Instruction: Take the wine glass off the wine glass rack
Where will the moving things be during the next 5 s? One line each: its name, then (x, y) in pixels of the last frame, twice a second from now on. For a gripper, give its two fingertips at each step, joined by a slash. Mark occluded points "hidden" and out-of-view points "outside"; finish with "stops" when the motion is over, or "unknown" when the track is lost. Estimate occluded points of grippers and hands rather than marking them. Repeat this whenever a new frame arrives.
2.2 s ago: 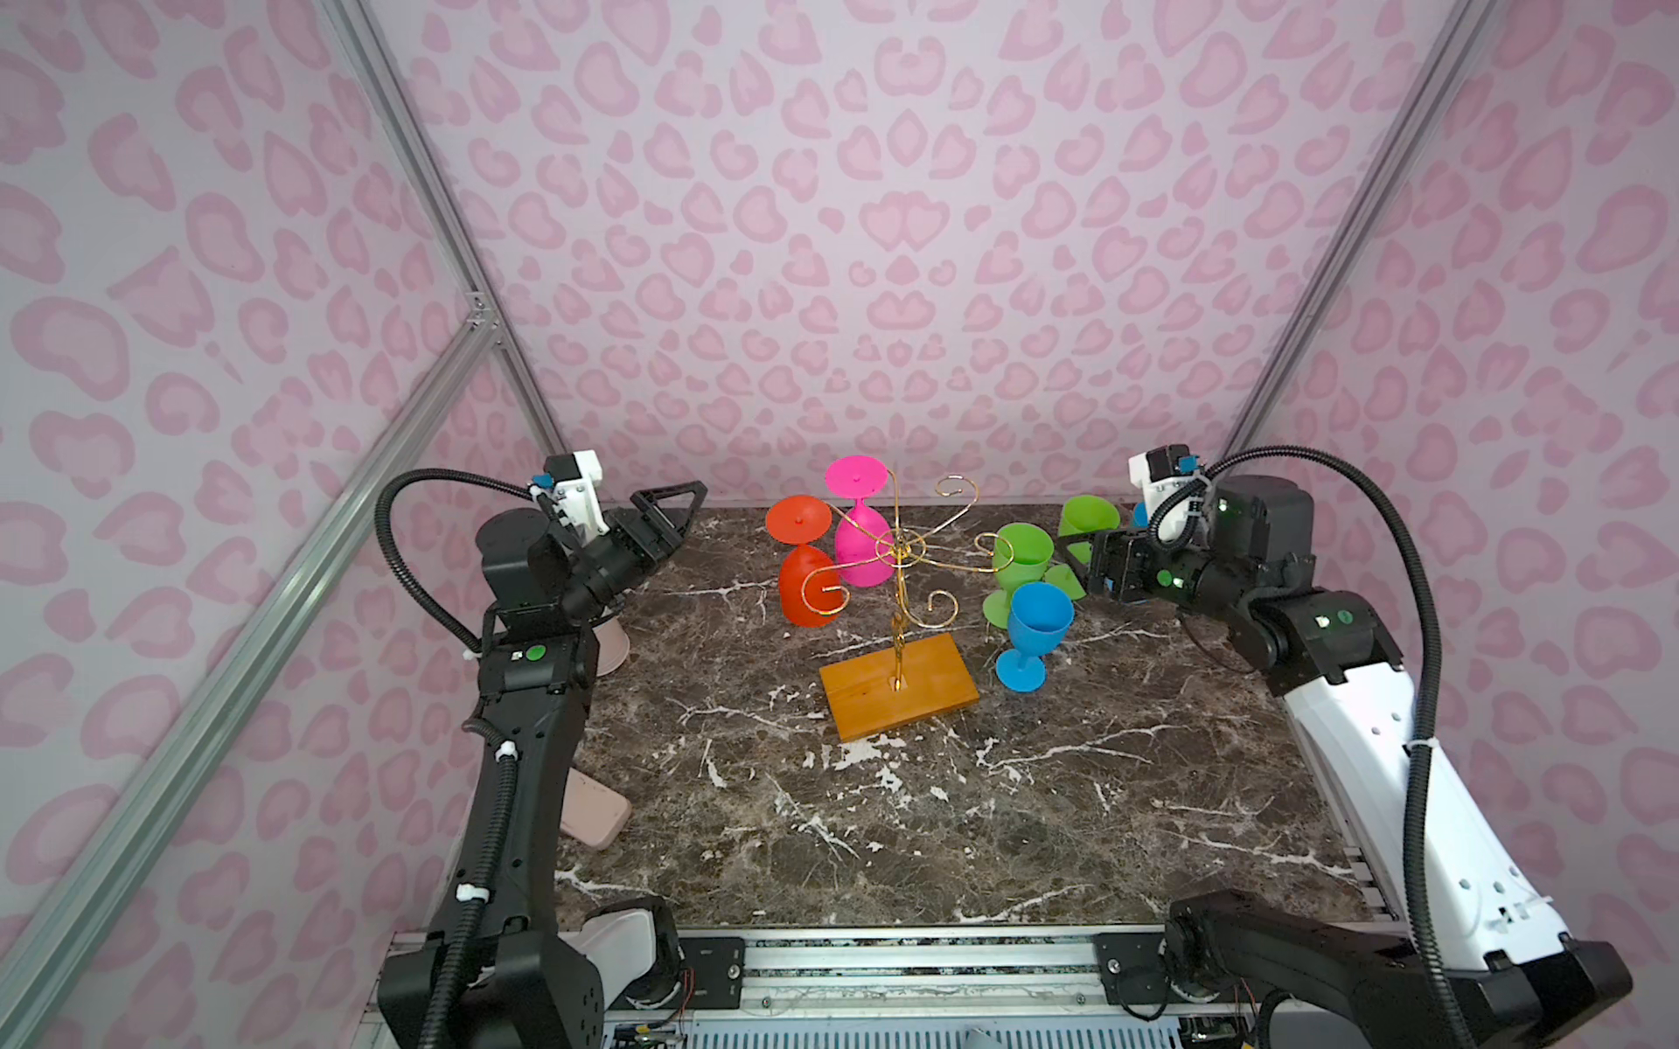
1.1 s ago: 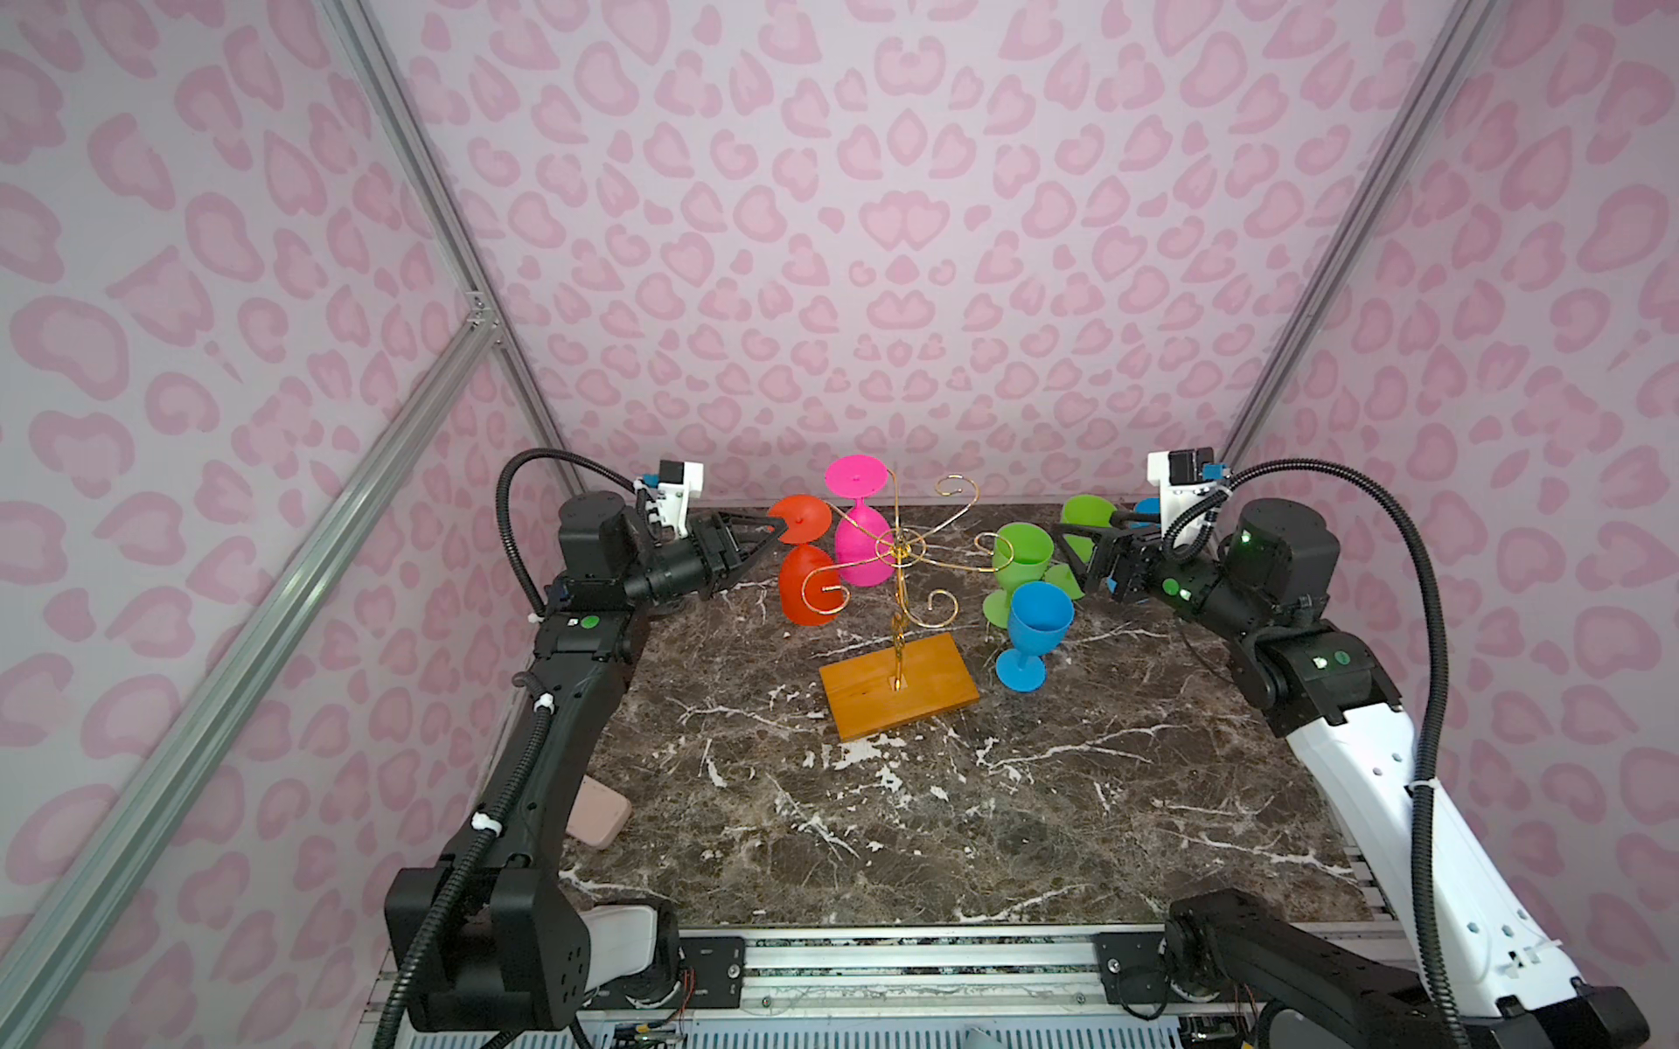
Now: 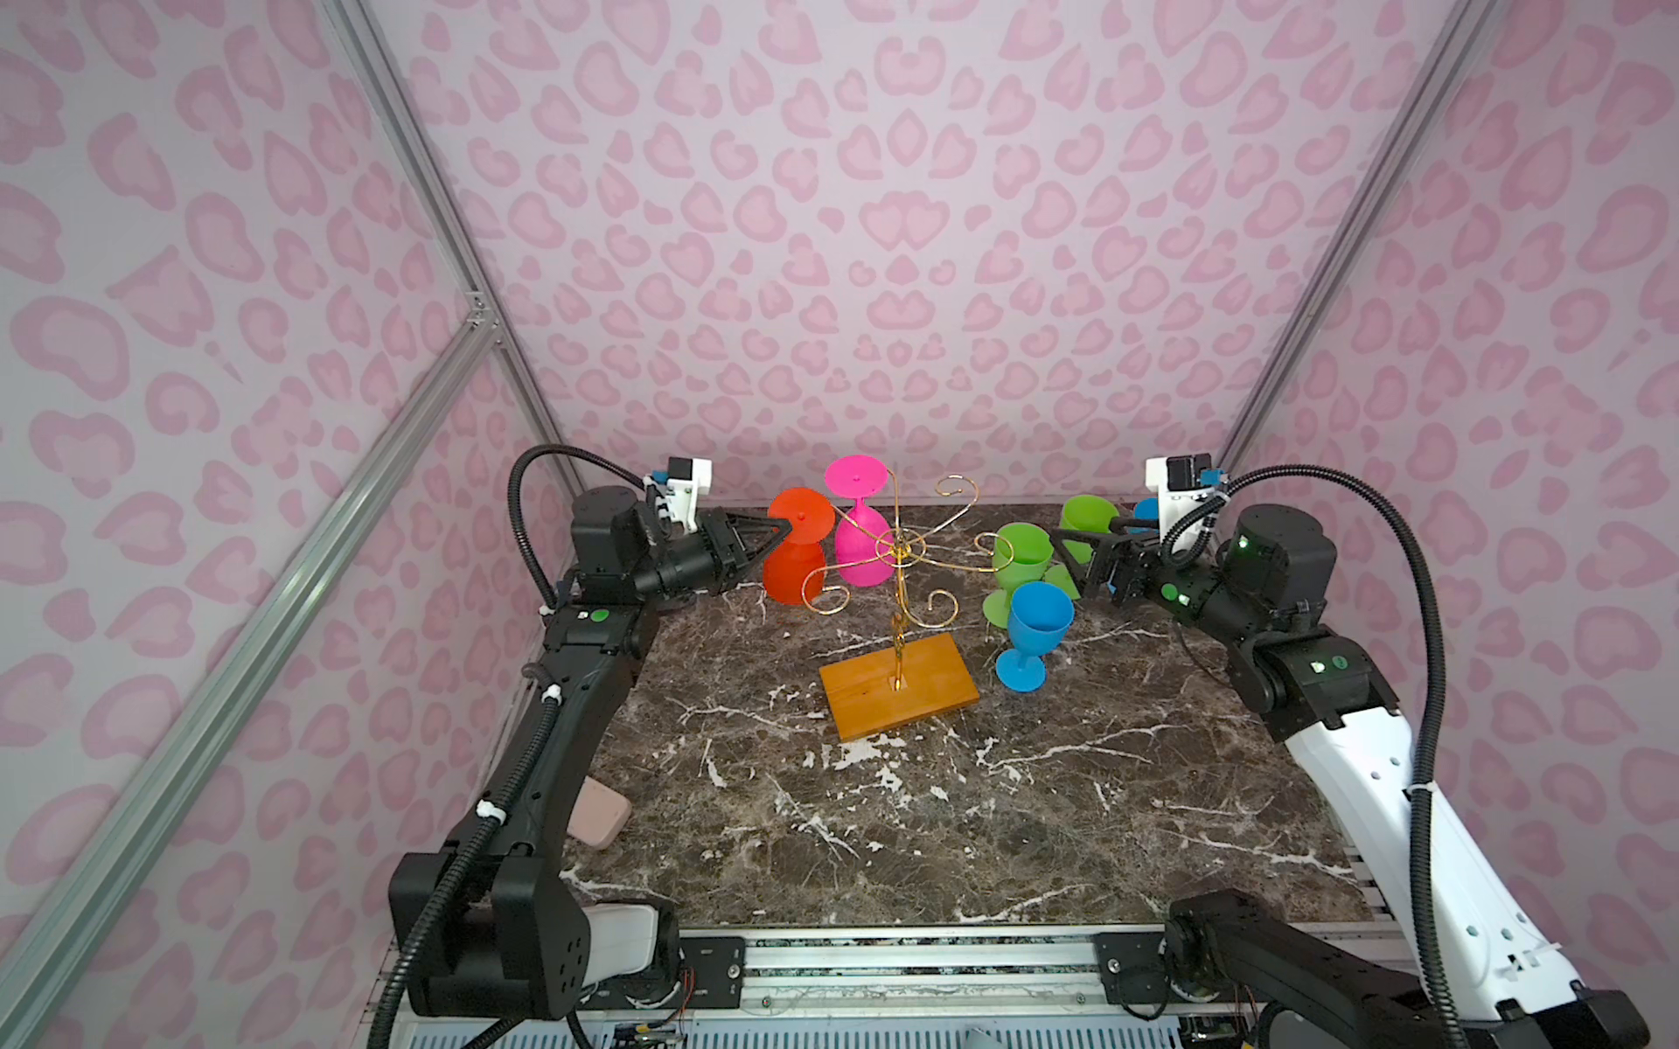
red-orange wine glass: (798, 548) (798, 531) (801, 526) (815, 521) (821, 532) (824, 540) (821, 546) (800, 559) (744, 547) (685, 475) (721, 378)
robot's left gripper: (787, 529)/(789, 525) (787, 524)/(787, 522) (788, 519)/(788, 517) (804, 511)/(805, 510) (808, 521)/(809, 519) (810, 532)/(811, 531) (810, 547)/(810, 546) (786, 558)/(787, 557) (726, 559)/(726, 558) (667, 487)/(667, 486) (695, 394)/(694, 392)
robot's right gripper: (1054, 534)/(1110, 523) (1055, 536)/(1111, 525) (1058, 536)/(1114, 525) (1057, 536)/(1114, 525) (1057, 536)/(1114, 525) (1058, 538)/(1115, 527) (1059, 538)/(1115, 527) (1059, 538)/(1116, 527) (1059, 541)/(1116, 530) (1063, 525)/(1121, 511) (1011, 497)/(1069, 464)

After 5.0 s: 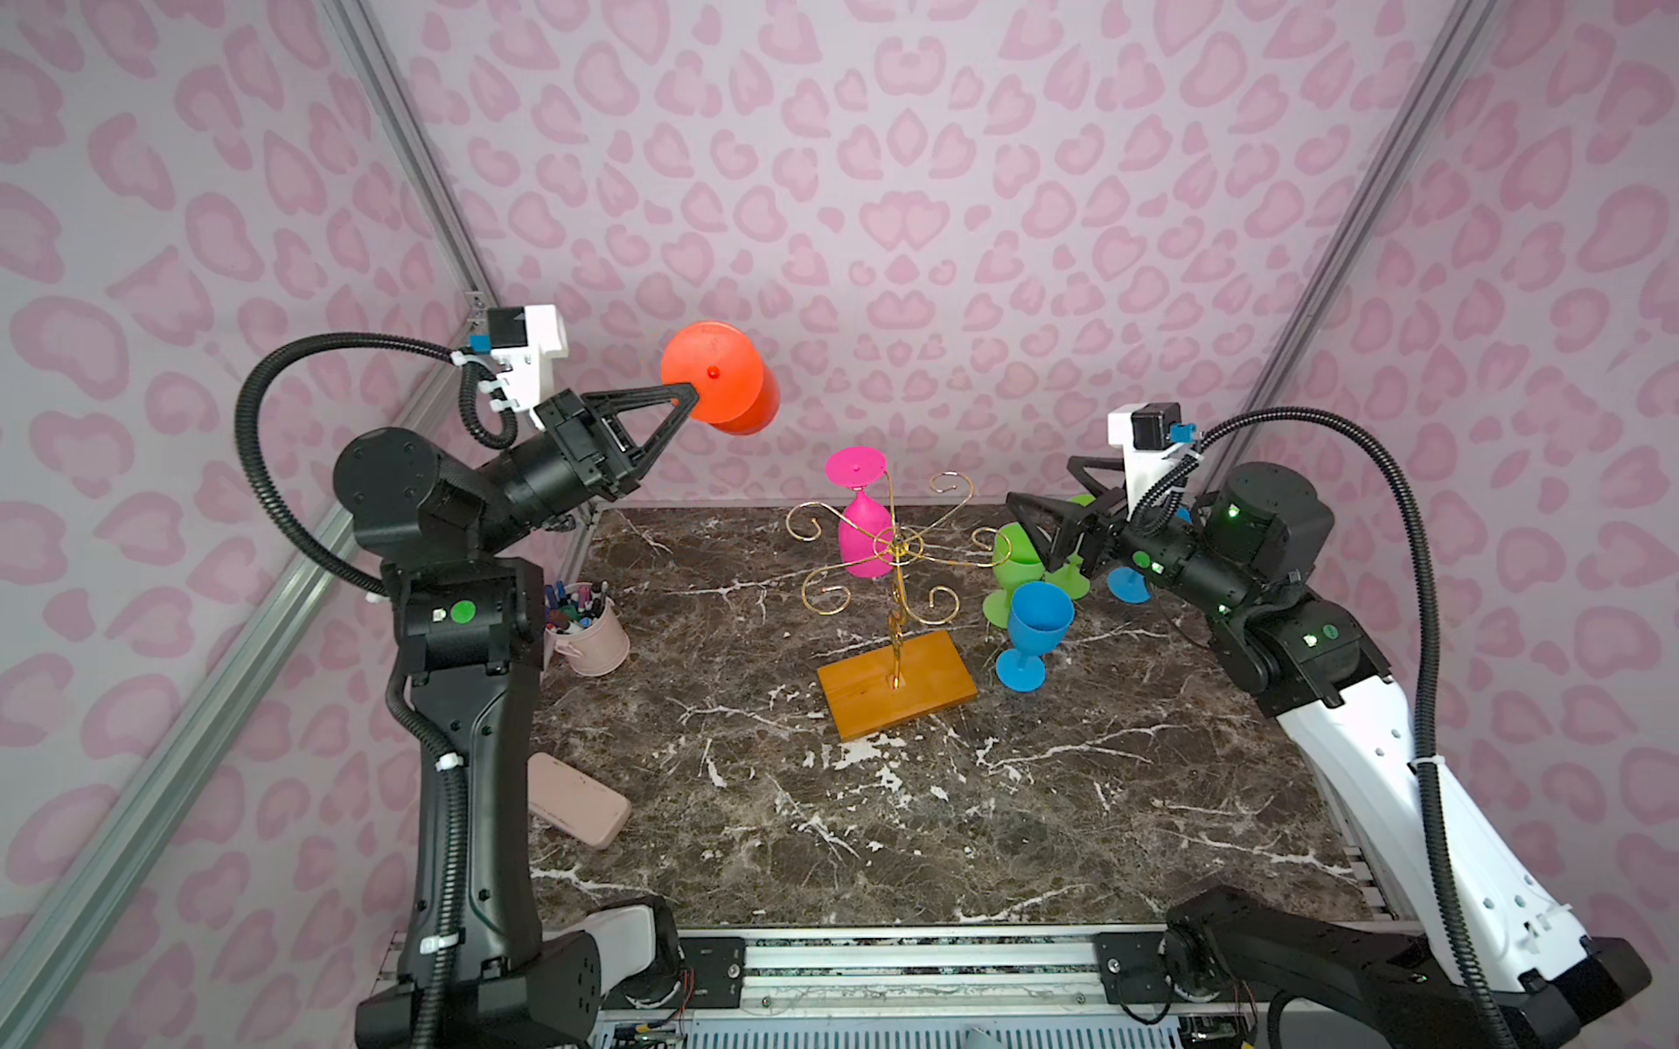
red-orange wine glass: (721, 378) (802, 385) (883, 392) (932, 396) (946, 392) (982, 371) (1003, 383) (991, 433) (948, 457) (923, 470) (932, 476)
robot's left gripper: (695, 394)/(694, 392) (817, 384)/(817, 383) (875, 381)/(875, 379) (890, 393)/(889, 391) (896, 400)/(895, 398) (891, 382)/(877, 361) (836, 368)/(851, 382) (849, 386)/(879, 431) (875, 401)/(898, 448) (883, 413)/(893, 434) (882, 415)/(884, 419)
robot's right gripper: (1011, 497)/(1069, 464) (950, 501)/(1015, 429) (913, 451)/(982, 374) (905, 431)/(969, 365) (916, 435)/(952, 393) (941, 413)/(987, 369) (971, 464)/(1017, 429) (962, 499)/(1006, 465) (924, 522)/(964, 486) (904, 539)/(941, 503) (898, 546)/(951, 495)

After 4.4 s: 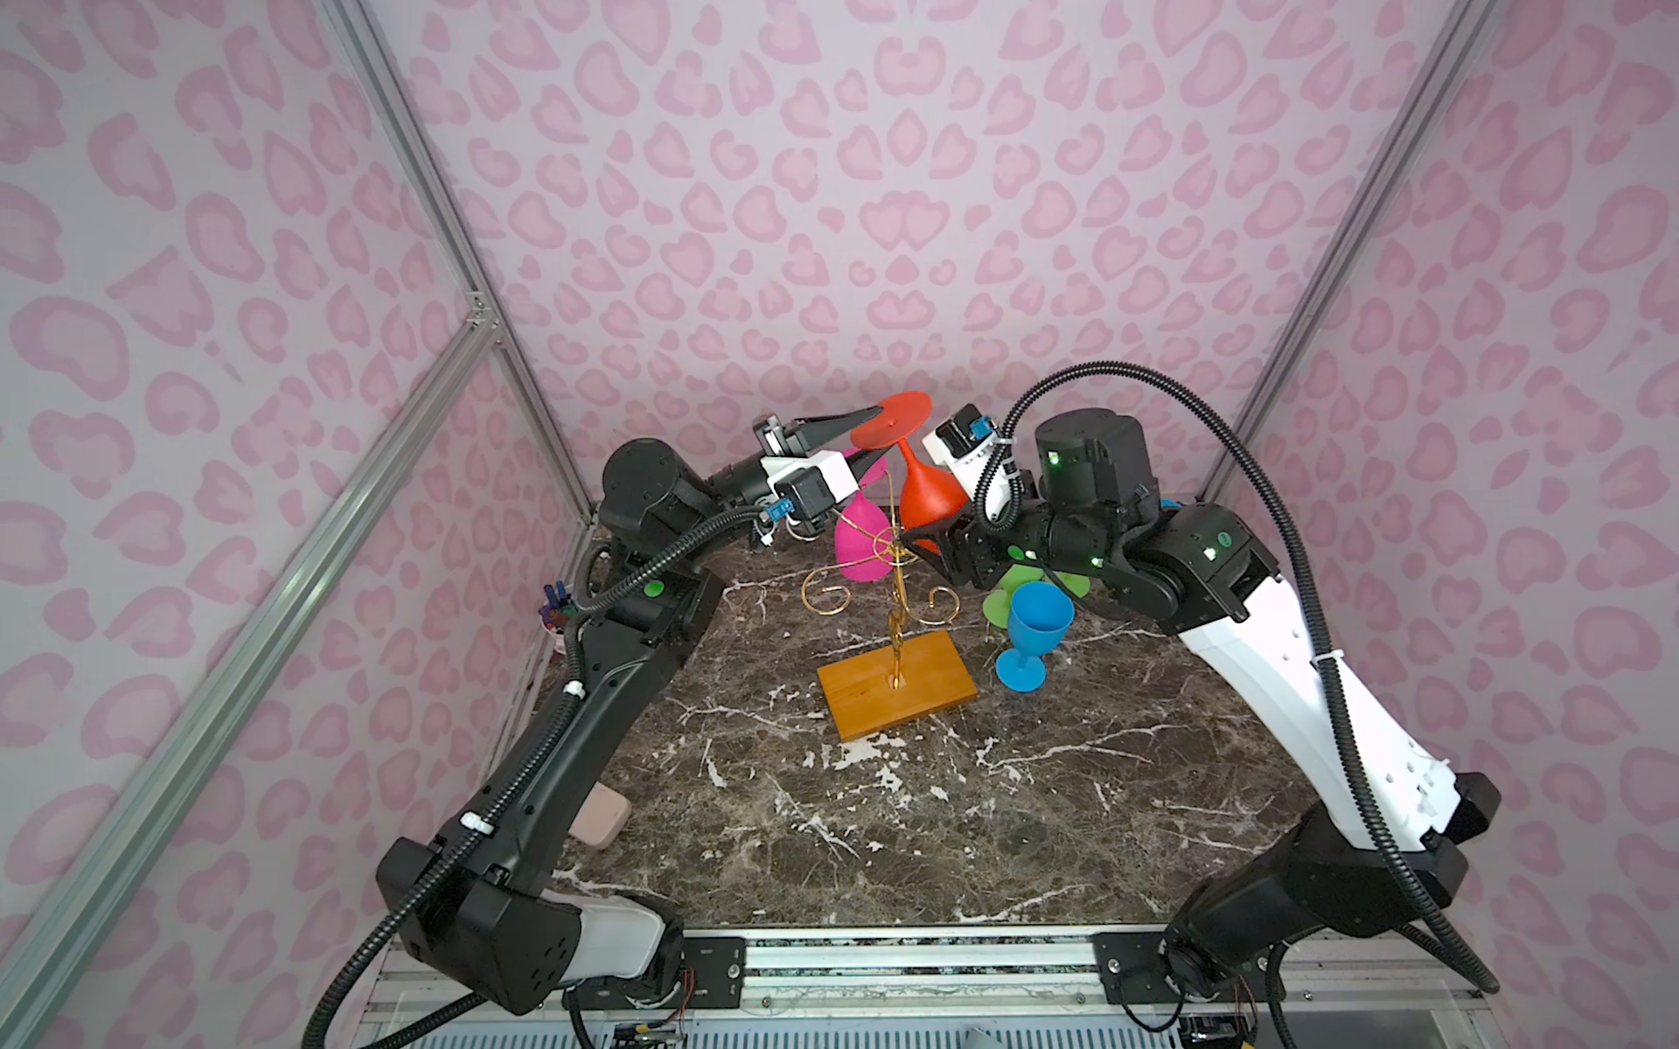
red-orange wine glass: (921, 469) (930, 475) (939, 480) (896, 438) (892, 438) (893, 443) (912, 438) (1033, 455) (1171, 567) (1150, 669) (1094, 715)
robot's left gripper: (882, 410)/(895, 438) (884, 418)/(886, 422) (852, 394)/(855, 398) (791, 380)/(794, 383) (790, 390)/(793, 392) (795, 396)/(798, 398) (791, 393)/(812, 408) (740, 388)/(801, 417) (664, 405)/(732, 408) (641, 426)/(711, 428) (611, 455)/(688, 452)
robot's right gripper: (905, 538)/(943, 502) (899, 541)/(946, 497) (939, 545)/(998, 486) (1041, 533)/(1083, 494) (986, 470)/(1015, 443) (940, 441)/(953, 430) (951, 428)/(953, 426) (1083, 449)/(1085, 448) (1230, 567)/(1233, 566) (1202, 661)/(1206, 661) (1126, 711)/(1128, 710)

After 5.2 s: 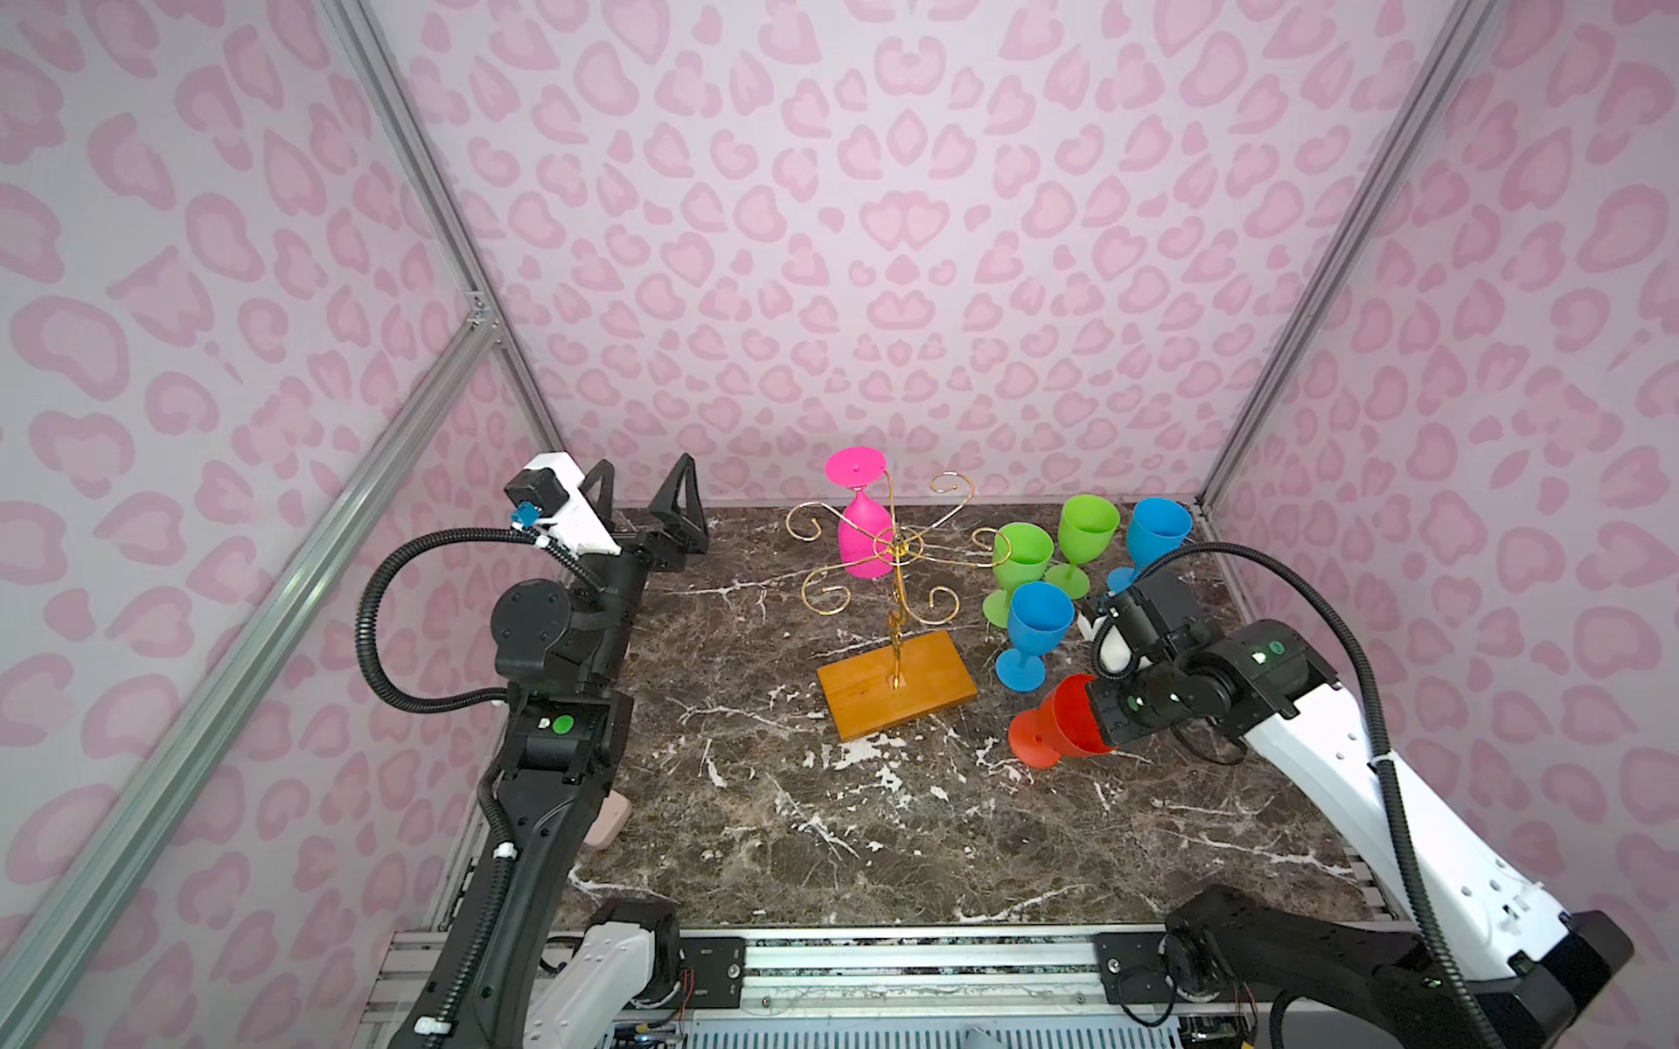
red-orange wine glass: (1068, 721) (1047, 708) stops
robot's left gripper: (609, 462)/(687, 458) (604, 467)/(684, 462) (603, 471)/(682, 464) (620, 438)/(691, 425) (743, 428)/(762, 414) (797, 435)/(816, 419) (824, 453)/(844, 441) (836, 466)/(852, 457) (841, 466)/(851, 461) (846, 461)/(850, 458) (850, 456)/(851, 455)
robot's right gripper: (1104, 710)/(1107, 709) (1078, 696)/(1080, 695) (1065, 690)/(1077, 685) (1083, 646)/(1133, 636) (1081, 607)/(1139, 600) (1077, 604)/(1137, 596) (1075, 610)/(1134, 602) stops

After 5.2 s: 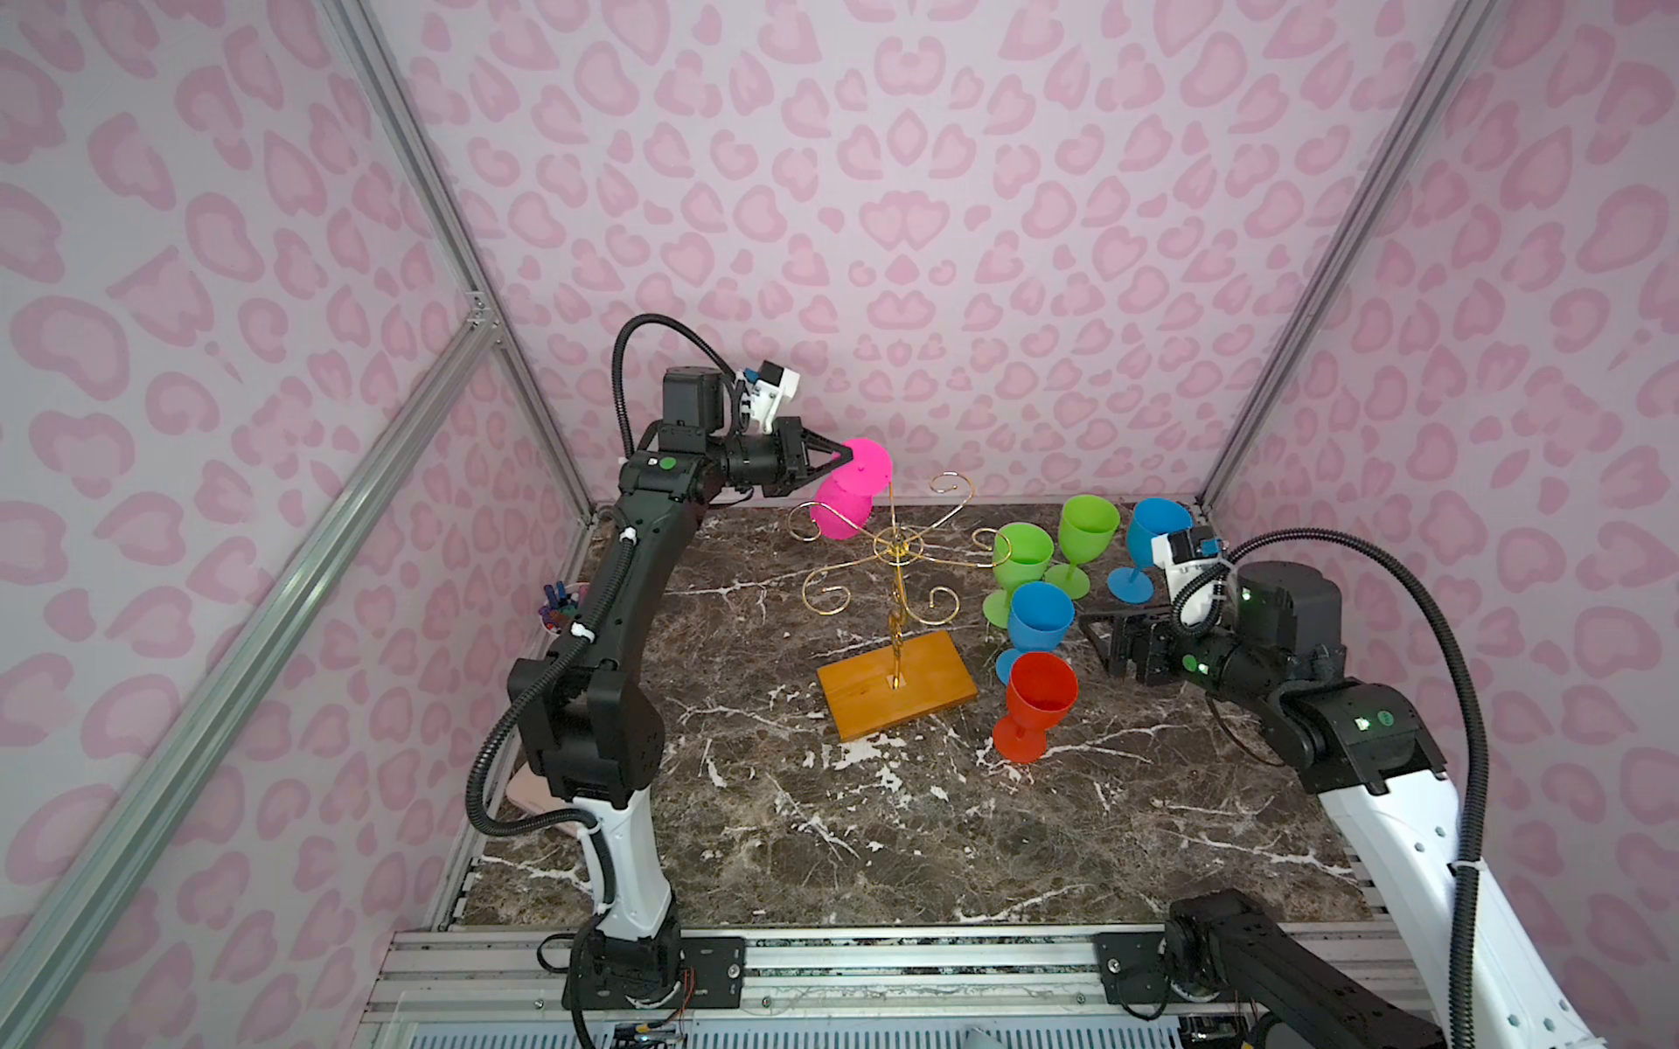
pink wine glass: (850, 488) (856, 482) (863, 481) (868, 480) (871, 489) (871, 496) (857, 499) (855, 501) (851, 503) (843, 505) (807, 460)
robot's left gripper: (850, 454)/(851, 453) (853, 447)/(854, 446) (855, 442)/(856, 440) (865, 442)/(865, 441) (867, 454)/(868, 453) (867, 463)/(868, 462) (852, 464)/(852, 463) (851, 467)/(851, 466) (847, 470)/(848, 469) (832, 470)/(833, 469) (802, 451)/(802, 449)

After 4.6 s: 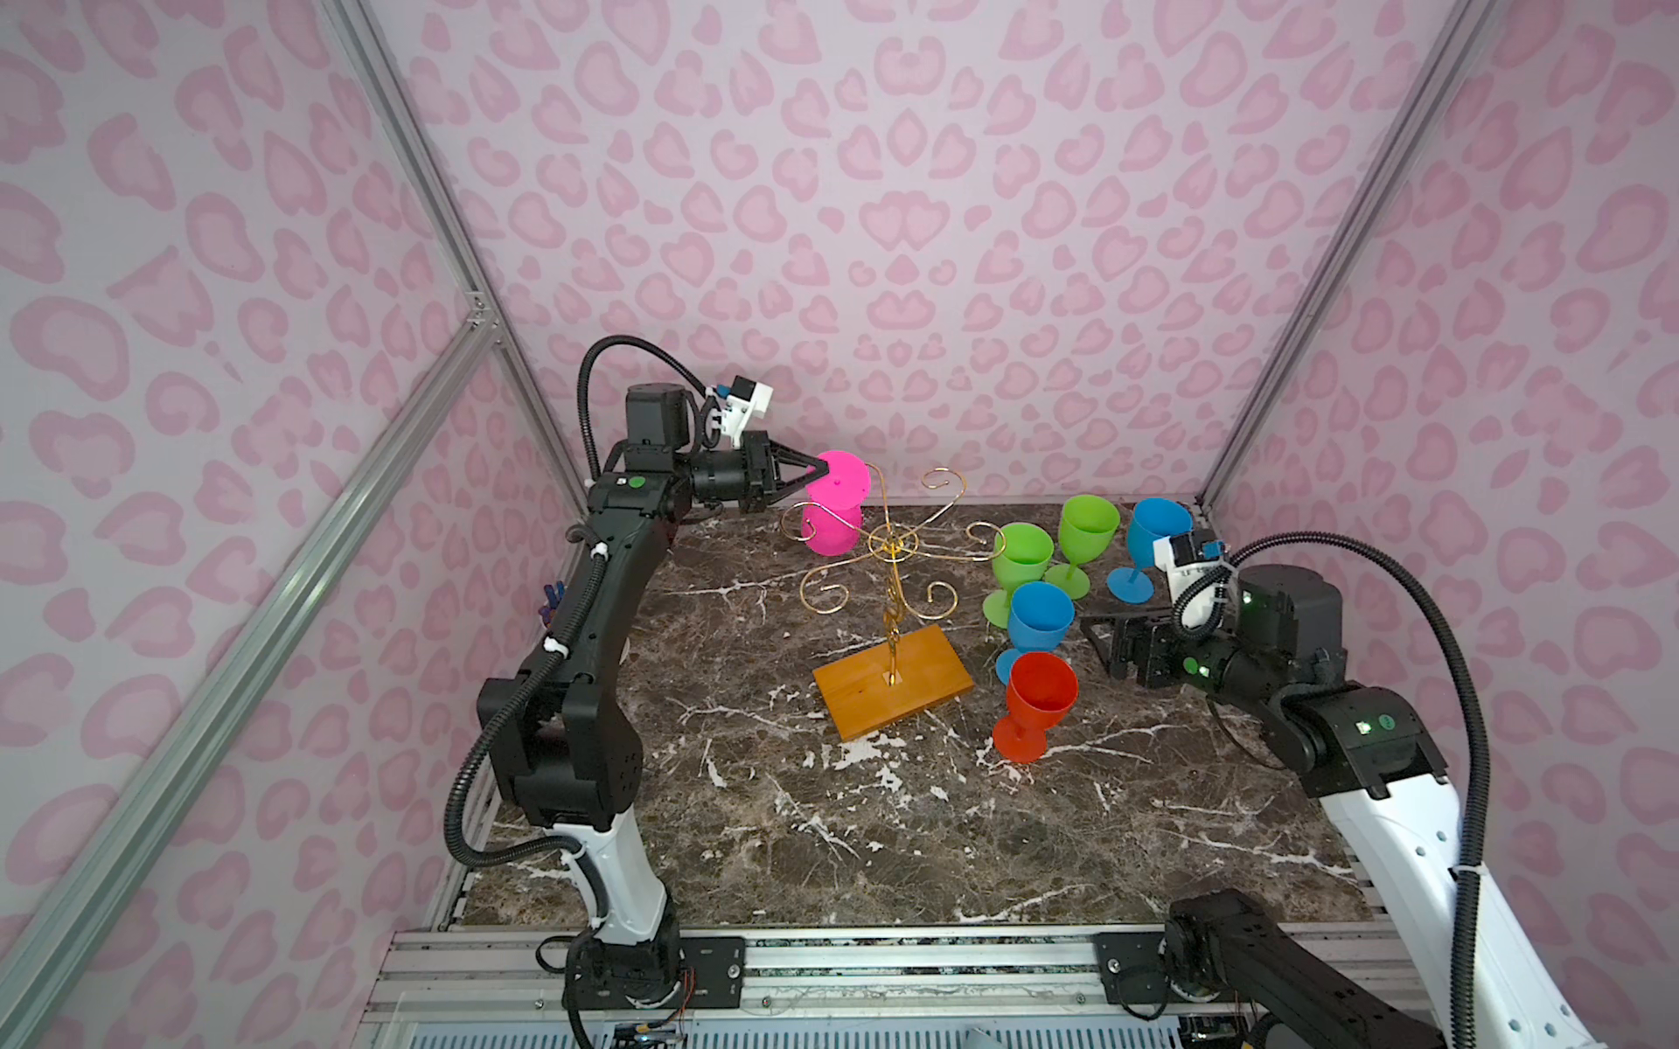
pink wine glass: (834, 501) (797, 445) (760, 389) (806, 383) (873, 389) (917, 398) (927, 410) (954, 397) (1002, 398) (1034, 445) (1028, 480)
robot's left gripper: (826, 468)/(826, 467) (798, 438)/(799, 437) (730, 357)/(730, 355) (743, 310)/(743, 308) (849, 336)/(848, 335) (885, 367)/(884, 365) (896, 377)/(895, 375) (899, 376)/(898, 373) (891, 362)/(887, 357) (864, 376)/(895, 423) (902, 416)/(921, 465)
robot's right gripper: (1084, 622)/(1146, 615) (1085, 622)/(1148, 614) (1091, 589)/(1155, 579) (1035, 509)/(1094, 476) (954, 488)/(1023, 417) (912, 453)/(980, 379) (896, 444)/(961, 376) (904, 444)/(955, 388) (965, 414)/(1021, 373) (1006, 503)/(1058, 468) (979, 551)/(1024, 518)

